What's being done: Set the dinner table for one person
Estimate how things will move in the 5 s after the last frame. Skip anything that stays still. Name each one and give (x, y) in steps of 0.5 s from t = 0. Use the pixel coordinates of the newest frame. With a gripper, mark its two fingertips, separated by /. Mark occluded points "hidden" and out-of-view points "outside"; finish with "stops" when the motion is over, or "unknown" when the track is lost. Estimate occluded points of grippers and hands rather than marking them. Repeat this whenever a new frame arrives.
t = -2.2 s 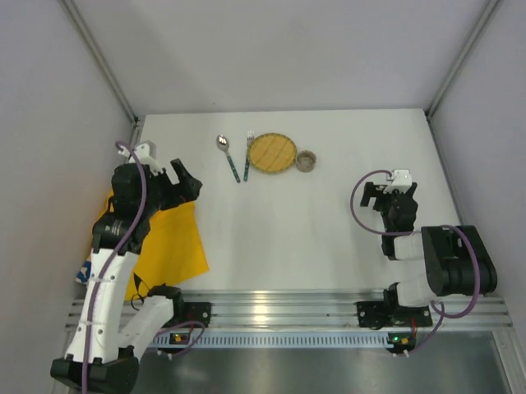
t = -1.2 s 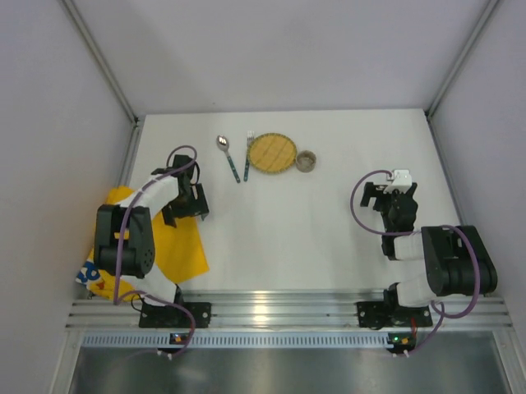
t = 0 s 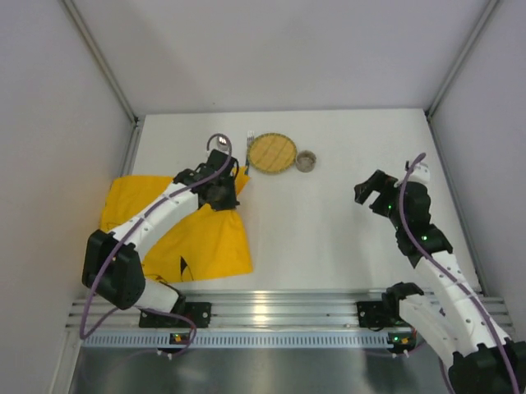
yellow cloth placemat: (175, 229) (224, 229) (244, 230) (255, 231) (256, 231) (257, 231) (257, 231) (258, 231) (261, 231) (273, 231) (275, 231)
robot's left gripper: (233, 207)/(233, 207) (292, 214)/(292, 214) (328, 215)/(353, 209) (263, 166)/(290, 155) (197, 216)/(224, 204) (194, 218)/(222, 206) (205, 205)/(232, 195) (211, 176)/(238, 167) (214, 157)/(239, 148) (210, 163)/(231, 155) (223, 163)/(233, 160)
robot's right gripper: (358, 185)/(383, 196) (378, 201)/(404, 215) (390, 203)/(419, 220) (342, 213)/(365, 226) (310, 237)/(310, 237) (328, 241)/(328, 241) (344, 236)/(344, 236) (339, 228)/(353, 232) (339, 231)/(339, 231) (355, 227)/(355, 227) (350, 223)/(368, 229)

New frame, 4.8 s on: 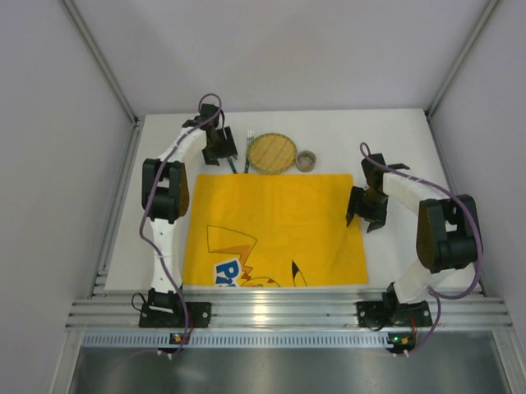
green-handled spoon: (228, 158) (227, 155) (216, 148) (221, 164) (297, 181) (333, 213) (336, 233) stops
robot's left gripper: (219, 164)/(235, 158) (228, 157)/(228, 157) (218, 150)/(218, 149) (217, 158)/(217, 158) (296, 178)/(296, 178) (337, 213)/(338, 212) (333, 225)/(348, 219) (271, 168)/(284, 160) (231, 162)/(238, 156) (235, 165)/(242, 162) (242, 167)/(250, 167)
robot's right gripper: (349, 225)/(367, 231) (351, 223)/(369, 228) (350, 213)/(369, 217) (342, 204)/(362, 209) (344, 187)/(372, 197) (348, 191)/(375, 203) (352, 191)/(379, 203) (350, 189)/(376, 203) (349, 186)/(375, 199) (357, 188)/(383, 202) (357, 191)/(383, 205)

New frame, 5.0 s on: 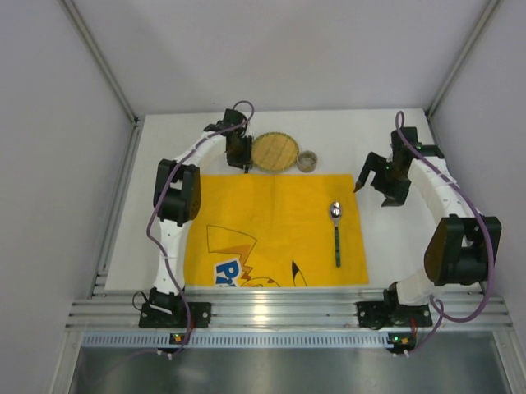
green-handled fork: (248, 156) (246, 153) (226, 147) (218, 187) (213, 223) (216, 228) stops
robot's left gripper: (243, 168)/(251, 167) (242, 164)/(243, 164) (226, 157)/(227, 157) (214, 151)/(215, 151) (212, 235)/(213, 234) (214, 238)/(217, 237) (218, 186)/(239, 184) (242, 148)/(253, 141) (255, 148)/(258, 145) (259, 145)/(259, 145) (247, 135)/(247, 135)
robot's right gripper: (356, 191)/(383, 205) (363, 191)/(388, 205) (362, 199)/(388, 214) (361, 205)/(387, 219) (357, 225)/(382, 241) (356, 234)/(383, 248) (357, 234)/(384, 247) (359, 219)/(387, 232) (349, 191)/(375, 205) (306, 139)/(325, 150) (310, 161)/(322, 167)

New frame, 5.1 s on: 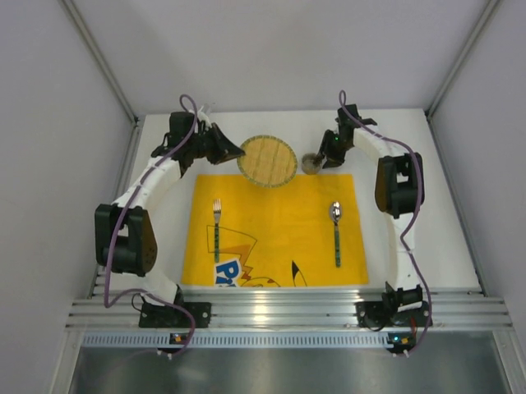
round woven plate: (267, 161) (280, 221) (280, 231) (278, 236) stops
small grey-brown cup: (311, 163) (319, 160) (335, 167) (332, 186) (327, 191) stops
robot's left gripper: (244, 153)/(244, 153) (264, 213)/(264, 213) (259, 220)/(261, 219) (244, 224)/(255, 222) (239, 219)/(250, 216) (228, 197)/(241, 195) (187, 189)/(209, 190) (172, 207)/(195, 205) (171, 196)/(196, 193) stops
robot's right gripper: (315, 164)/(322, 167) (325, 165)/(326, 166) (343, 174)/(344, 174) (341, 193)/(342, 194) (333, 196)/(337, 197) (331, 180)/(338, 182) (343, 184)/(370, 183) (352, 205)/(378, 204) (346, 205)/(372, 205) (353, 207)/(382, 205) (352, 212)/(380, 209)

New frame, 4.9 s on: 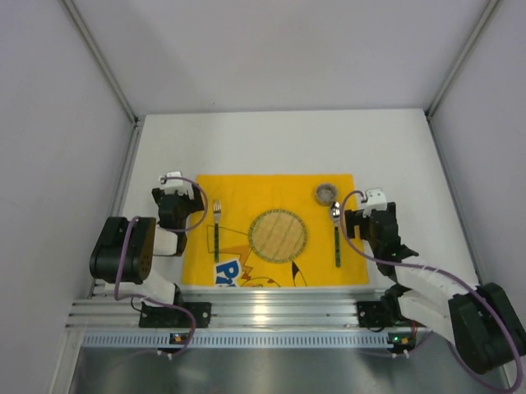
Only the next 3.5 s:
robot's right gripper: (351, 219)/(380, 214) (354, 189)/(382, 187) (356, 192)/(385, 191) (368, 186)/(396, 187) (372, 183)/(401, 186) (362, 183)/(390, 181) stops

